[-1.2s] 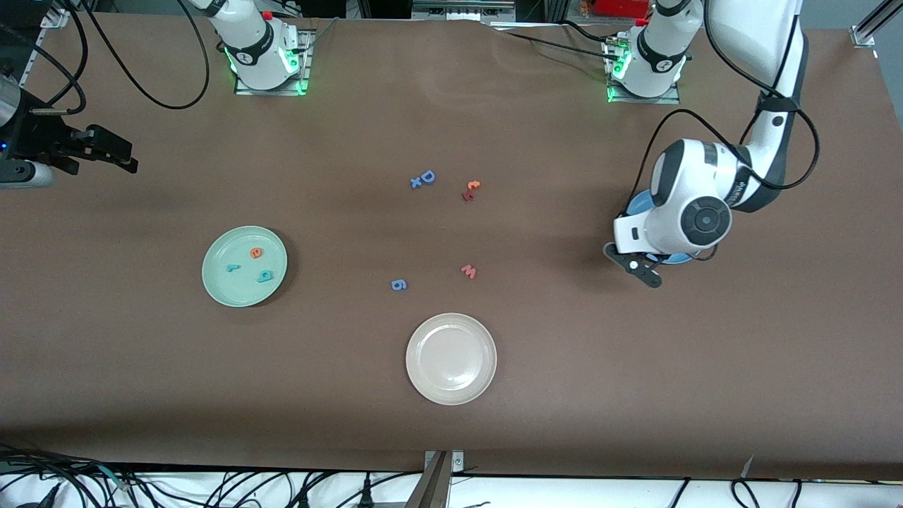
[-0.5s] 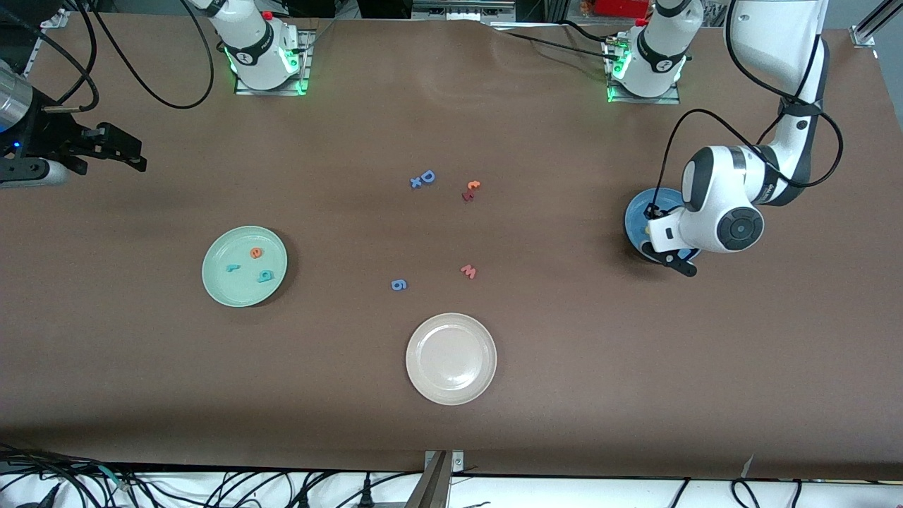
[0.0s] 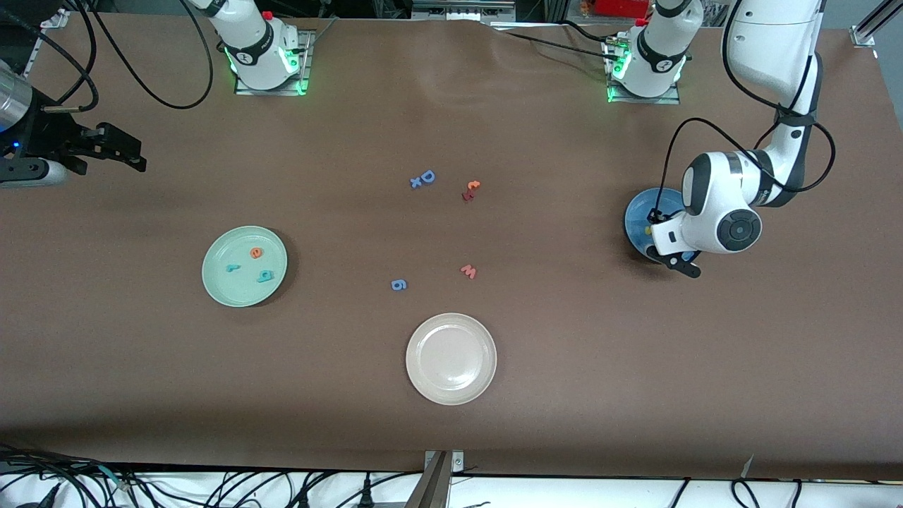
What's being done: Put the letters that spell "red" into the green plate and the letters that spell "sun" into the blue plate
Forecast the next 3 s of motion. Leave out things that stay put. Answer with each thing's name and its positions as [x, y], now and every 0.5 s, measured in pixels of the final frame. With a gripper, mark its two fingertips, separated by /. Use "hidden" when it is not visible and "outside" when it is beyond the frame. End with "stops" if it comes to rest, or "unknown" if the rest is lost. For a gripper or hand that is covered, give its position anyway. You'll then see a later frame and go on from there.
robot's left gripper: [656, 223]/[665, 227] [650, 223]/[674, 236] [675, 228]/[714, 249] [725, 200]/[773, 220] [732, 196]/[784, 212] [727, 195]/[781, 206] [734, 194]/[789, 192]
robot's right gripper: [87, 170]/[142, 167] [86, 169]/[141, 167] [86, 169]/[140, 167] [87, 171]/[141, 168] [84, 170]/[138, 168] [79, 170]/[134, 168] [69, 169]/[123, 169]

